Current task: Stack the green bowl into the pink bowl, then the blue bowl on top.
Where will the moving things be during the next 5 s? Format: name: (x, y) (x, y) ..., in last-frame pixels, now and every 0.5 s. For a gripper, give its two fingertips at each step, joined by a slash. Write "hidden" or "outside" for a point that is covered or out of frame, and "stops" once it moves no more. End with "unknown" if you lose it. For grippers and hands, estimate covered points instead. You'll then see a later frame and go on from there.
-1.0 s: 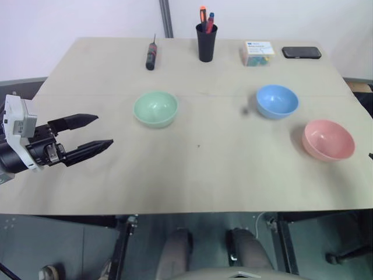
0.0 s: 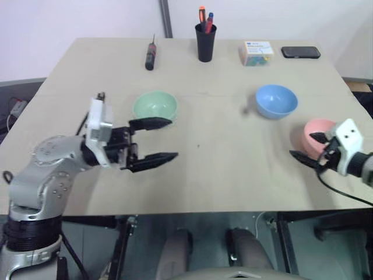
pink bowl: (328, 140) (299, 134) (254, 138) (245, 136) stops
green bowl: (155, 109) (155, 109) (155, 109) (155, 109) (158, 108) (175, 103) (213, 104) (240, 128) (245, 132) stops
left gripper: (173, 121)/(178, 154) (171, 126)/(178, 159) (167, 129)/(176, 159) (156, 119)/(171, 145) (157, 112)/(167, 133) (177, 116)/(183, 126) (213, 113)/(215, 123) (238, 105)/(235, 128) (193, 105)/(204, 131) (174, 109)/(189, 136) (173, 111)/(188, 138)
right gripper: (309, 134)/(289, 152) (286, 139)/(273, 149) (245, 150)/(238, 159) (235, 135)/(224, 158) (233, 112)/(218, 142) (248, 114)/(229, 141) (273, 120)/(251, 144) (294, 121)/(270, 143) (284, 102)/(269, 125) (274, 109)/(269, 117) (269, 110)/(263, 121)

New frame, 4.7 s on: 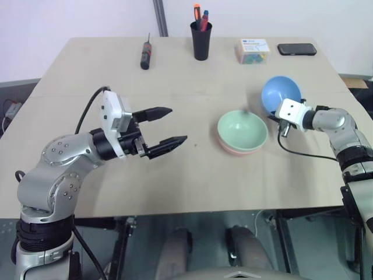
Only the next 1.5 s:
blue bowl: (281, 96) (268, 110) (255, 124) (250, 129)
right gripper: (271, 111)/(268, 116) (267, 109)/(259, 124) (263, 108)/(251, 133) (270, 110)/(254, 138)

